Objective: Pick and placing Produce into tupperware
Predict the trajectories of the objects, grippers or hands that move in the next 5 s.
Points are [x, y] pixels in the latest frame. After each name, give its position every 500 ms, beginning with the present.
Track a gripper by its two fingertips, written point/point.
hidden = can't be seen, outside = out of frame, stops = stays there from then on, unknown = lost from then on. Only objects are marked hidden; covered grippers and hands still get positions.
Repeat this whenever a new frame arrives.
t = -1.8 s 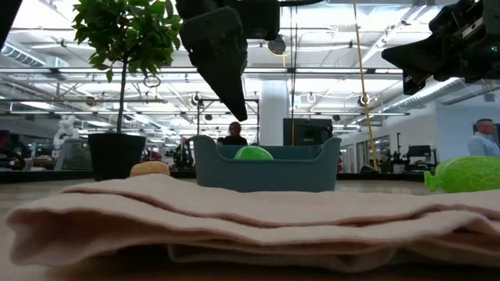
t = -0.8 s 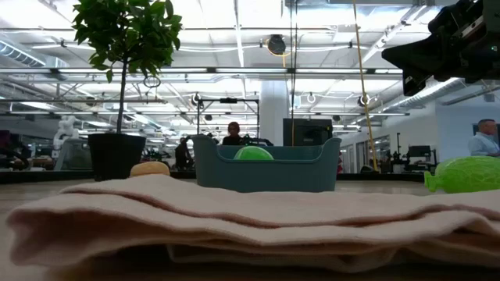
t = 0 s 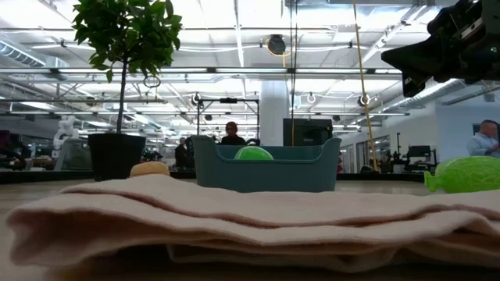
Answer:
robot's left gripper: outside outside [151, 23]/[151, 23] [141, 62]/[141, 62] [141, 61]/[141, 61] [140, 61]/[140, 61] [140, 59]/[139, 58] [140, 59]/[139, 59] [140, 59]/[140, 59] [140, 60]/[139, 60] [139, 63]/[139, 63]
robot's right gripper: [384, 60]/[384, 60] [384, 58]/[384, 58] [386, 55]/[386, 55] [386, 51]/[386, 51] [386, 52]/[386, 52] [386, 52]/[386, 52] [387, 25]/[387, 25] [372, 2]/[372, 2] [370, 12]/[370, 12] [389, 45]/[389, 45] [426, 46]/[426, 46]

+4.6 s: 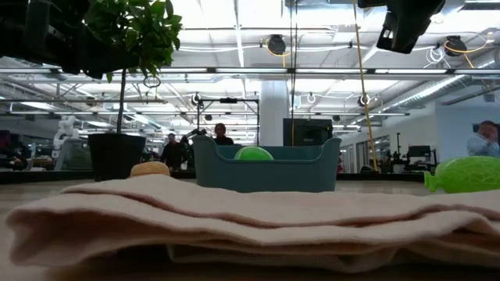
robot's left gripper: [140, 60]/[139, 60] [140, 63]/[139, 63] [140, 63]/[139, 63] [140, 63]/[139, 63] [139, 64]/[139, 64] [139, 66]/[138, 66] [139, 67]/[138, 67] [139, 71]/[137, 70] stops
robot's right gripper: [398, 44]/[398, 44] [432, 48]/[432, 48] [448, 67]/[448, 67] [456, 59]/[448, 68] [456, 44]/[430, 74] [461, 73]/[429, 99] [468, 118]/[434, 139] [474, 145]/[440, 164] [476, 164]/[442, 179] [475, 171]/[440, 180] [484, 195]/[444, 196]

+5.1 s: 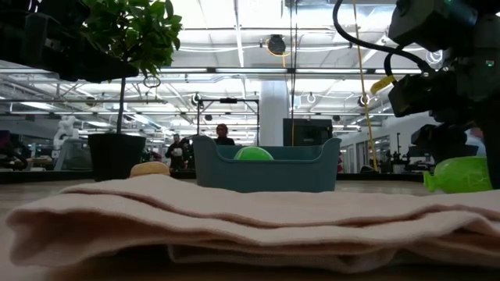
light green toy melon: [470, 176] [467, 161] [439, 105] [400, 56] [368, 57] [323, 48] [294, 50] [277, 65] [269, 90] [280, 131] [275, 127]
robot's right gripper: [482, 194]/[445, 195] [474, 173]/[449, 179] [442, 110]/[420, 123] [408, 59]/[392, 77] [373, 61]/[360, 80] [330, 45]/[319, 65] [301, 52]/[292, 70] [303, 76]/[287, 90] [278, 101]/[260, 103] [291, 143]/[277, 139] [285, 140]/[274, 137]

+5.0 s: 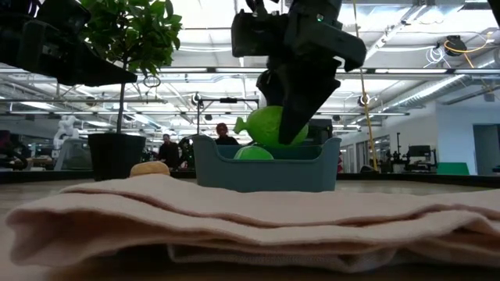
light green toy melon: [275, 127] [287, 145] [293, 154] [297, 159] [298, 162] [299, 166] [300, 170] stops
teal plastic bin: [266, 165] [267, 165] [268, 165] [271, 165] [277, 165] stops
robot's right gripper: [285, 140]/[274, 137] [296, 163]/[288, 157] [295, 165]/[287, 159] [302, 174]/[292, 166] [302, 177]/[290, 169] [304, 178]/[291, 170] [299, 148]/[287, 145] [287, 127]/[280, 126] [283, 126]/[283, 126] [284, 127]/[284, 127] [279, 129]/[279, 129]

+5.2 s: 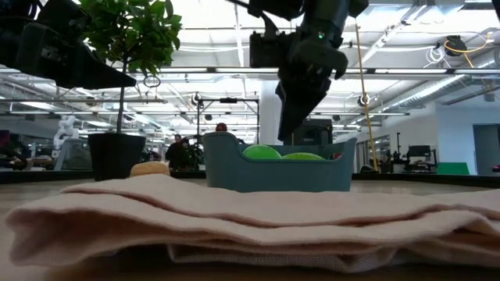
round green toy fruit: [261, 165] [261, 165] [260, 165] [259, 165] [252, 165] [245, 165] [248, 165] stops
robot's right gripper: [283, 133]/[283, 133] [293, 138]/[293, 138] [302, 141]/[301, 140] [305, 141]/[305, 141] [311, 141]/[311, 141] [309, 141]/[309, 141] [308, 132]/[307, 132] [309, 80]/[309, 80] [307, 9]/[307, 10] outside outside

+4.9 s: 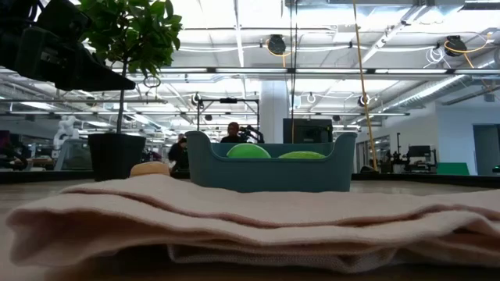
robot's left gripper: [135, 85]/[134, 85] [135, 85]/[134, 85] [135, 85]/[134, 85] [135, 85]/[134, 85] [135, 85]/[134, 85] [135, 85]/[134, 85] [135, 85]/[134, 85] [135, 85]/[134, 85] [138, 56]/[137, 55] outside outside
robot's right gripper: outside outside outside outside outside [430, 3]/[430, 3] [417, 20]/[417, 20] [422, 37]/[422, 37] [421, 33]/[421, 33] [417, 36]/[417, 36] [415, 33]/[415, 33]

